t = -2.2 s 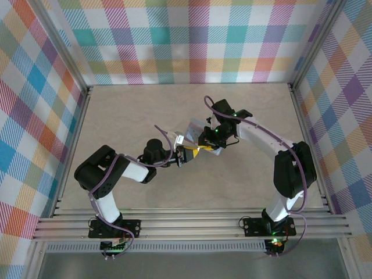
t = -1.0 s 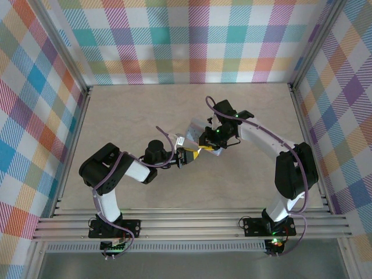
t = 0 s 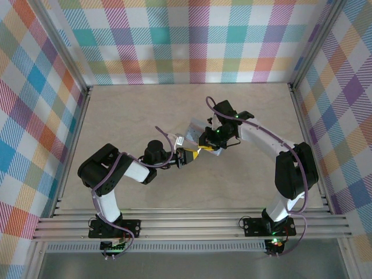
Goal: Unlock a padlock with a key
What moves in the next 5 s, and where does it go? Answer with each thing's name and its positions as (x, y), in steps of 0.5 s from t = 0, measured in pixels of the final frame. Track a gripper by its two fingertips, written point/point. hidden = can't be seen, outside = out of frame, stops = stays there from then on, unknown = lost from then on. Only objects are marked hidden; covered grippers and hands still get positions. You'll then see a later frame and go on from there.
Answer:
small silver keys: (199, 150) (199, 150) (200, 151) (200, 151) (200, 151) (202, 151) (203, 151) (203, 151) (204, 152) stops
robot's left gripper: (197, 151)/(197, 151) (197, 150)/(197, 150) (199, 151)/(199, 151) (199, 151)/(199, 151) (199, 150)/(199, 150) (202, 152)/(202, 152) (202, 150)/(202, 150) (202, 152)/(202, 152) (203, 153)/(203, 153) stops

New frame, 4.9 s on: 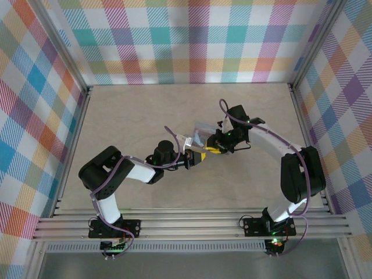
small silver keys: (206, 152) (206, 153) (206, 154) (207, 155) (208, 156) (209, 156) (208, 155) (206, 154) (205, 153) (203, 159) (194, 162)
robot's left gripper: (206, 153)/(206, 153) (205, 153)/(205, 153) (205, 156)/(205, 156) (207, 156)/(207, 156) (208, 157)/(208, 157) (208, 157)/(208, 157) (207, 155)/(207, 155) (205, 154)/(205, 154) (204, 150)/(204, 150) (202, 157)/(202, 157) (192, 157)/(192, 157)

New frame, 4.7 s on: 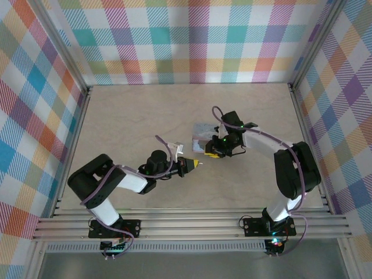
translucent blue plastic box: (211, 138) (205, 134) stops
small silver keys: (200, 163) (189, 161) (185, 155) (187, 149) (189, 142) (189, 143) (192, 149) (195, 158) (197, 161) (197, 159) (187, 166)
robot's left gripper: (197, 160)/(197, 160) (187, 158)/(187, 158) (181, 151)/(182, 151) (185, 141)/(185, 141) (186, 140)/(186, 140) (186, 141)/(186, 141) (179, 146)/(181, 147) (185, 158)/(188, 165) (195, 158)/(196, 163) (197, 160)/(197, 160) (186, 164)/(186, 165)
robot's right gripper: (207, 153)/(210, 154) (198, 152)/(205, 154) (200, 140)/(207, 142) (197, 140)/(200, 142) (193, 142)/(195, 142) (193, 143)/(193, 143) (195, 141)/(195, 141) (202, 155)/(202, 155) (202, 160)/(202, 159) (202, 159)/(202, 158) (204, 157)/(212, 154)

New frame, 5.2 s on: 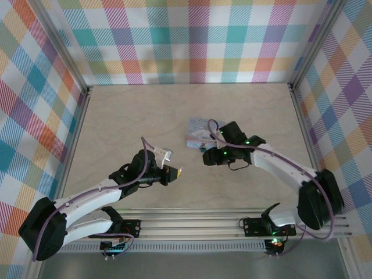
translucent blue plastic box: (205, 134) (205, 134) (206, 134) (207, 132) (207, 130) (207, 130) (208, 129) (208, 131) (206, 137) (212, 142) (217, 144)
small silver keys: (180, 170) (180, 171) (185, 171) (186, 170) (187, 169) (186, 168) (185, 168) (185, 167) (190, 166) (199, 166) (205, 165)
small blue padlock: (203, 149) hidden hidden hidden hidden hidden hidden hidden hidden (214, 154) (214, 154)
robot's left gripper: (180, 170)/(180, 170) (179, 171)/(179, 171) (185, 171)/(185, 171) (186, 171)/(186, 171) (185, 169)/(185, 169) (184, 169)/(184, 169) (184, 168)/(184, 168) (184, 167)/(184, 167) (186, 166)/(186, 166) (199, 169)/(199, 169) (205, 167)/(205, 167)
robot's right gripper: (205, 159)/(214, 158) (202, 154)/(213, 154) (198, 146)/(208, 146) (200, 143)/(210, 144) (201, 143)/(210, 143) (203, 143)/(211, 144) (206, 142)/(211, 142) (205, 143)/(209, 143) (207, 150)/(211, 149) (212, 151)/(216, 152) (213, 153)/(216, 154)

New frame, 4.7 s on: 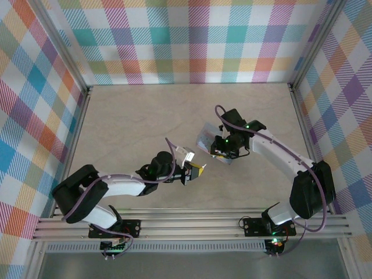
small silver keys: (203, 166) (206, 164) (209, 162) stops
robot's left gripper: (203, 168)/(203, 168) (206, 167)/(206, 167) (209, 165)/(209, 165) (209, 163)/(209, 163) stops

